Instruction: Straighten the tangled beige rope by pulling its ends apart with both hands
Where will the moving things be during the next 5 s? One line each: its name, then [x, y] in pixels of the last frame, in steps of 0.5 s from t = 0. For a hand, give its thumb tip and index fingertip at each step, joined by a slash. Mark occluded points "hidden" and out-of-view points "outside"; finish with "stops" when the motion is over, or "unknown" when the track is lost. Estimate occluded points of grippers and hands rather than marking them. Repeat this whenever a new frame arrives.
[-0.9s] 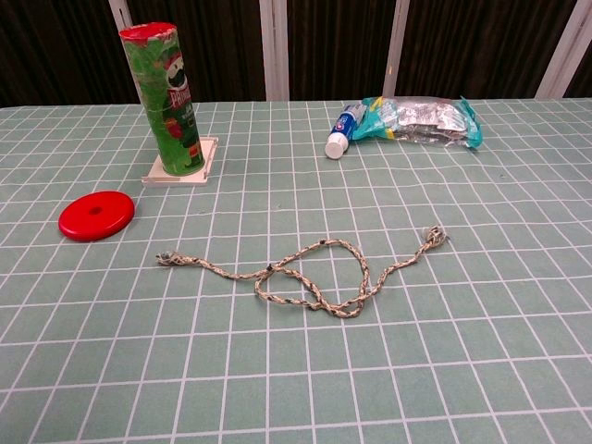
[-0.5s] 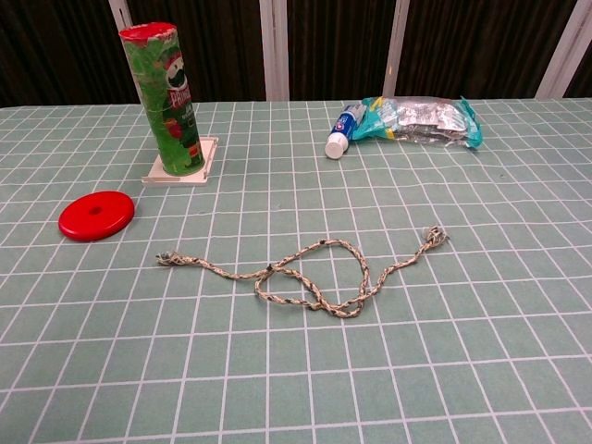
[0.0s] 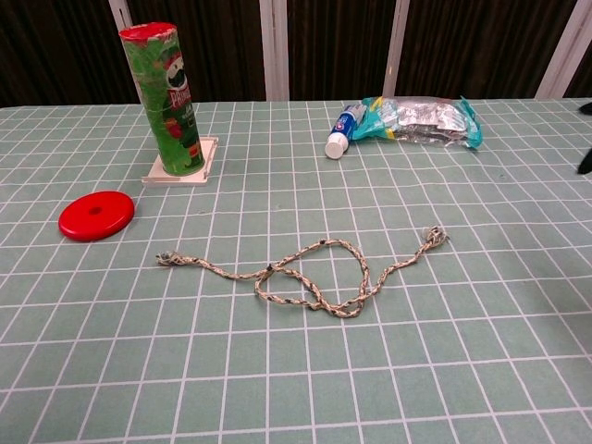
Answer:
beige braided rope: [309, 274] [309, 274] [309, 274] [309, 274] [309, 274] [309, 276] [313, 274] [324, 272] [329, 271] [335, 271] [336, 268]
left robot hand: outside outside outside outside outside outside outside [163, 262]/[181, 236] [202, 270]/[214, 251] [227, 279]/[232, 271] [219, 275]/[221, 268]
right robot hand: [590, 202]/[581, 171] [486, 242]/[474, 219] [418, 268]/[407, 253] [411, 271]/[405, 258] [411, 272]/[407, 262] [409, 269]/[407, 262] [418, 252]/[417, 244] [442, 242]/[440, 234] [453, 238]/[452, 230] [460, 235]/[459, 226] [474, 225]/[473, 217]

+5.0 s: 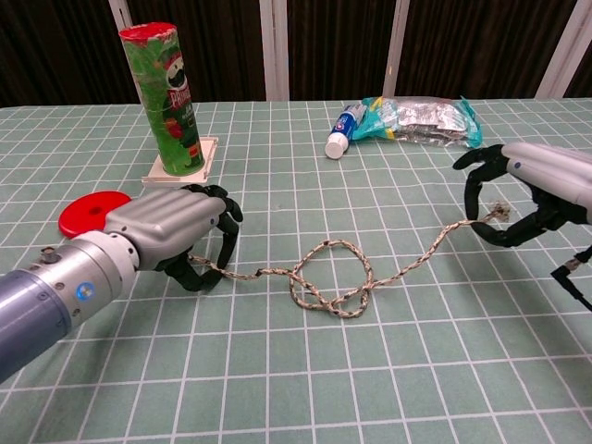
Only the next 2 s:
beige braided rope: [336, 268] [335, 239] [324, 215] [317, 255] [314, 271]
left robot hand: [219, 275]/[221, 268] [104, 203]/[108, 195] [3, 224]/[6, 216] [11, 273]/[30, 242] outside
right robot hand: [474, 225]/[473, 217] [590, 177]/[590, 168] outside outside outside

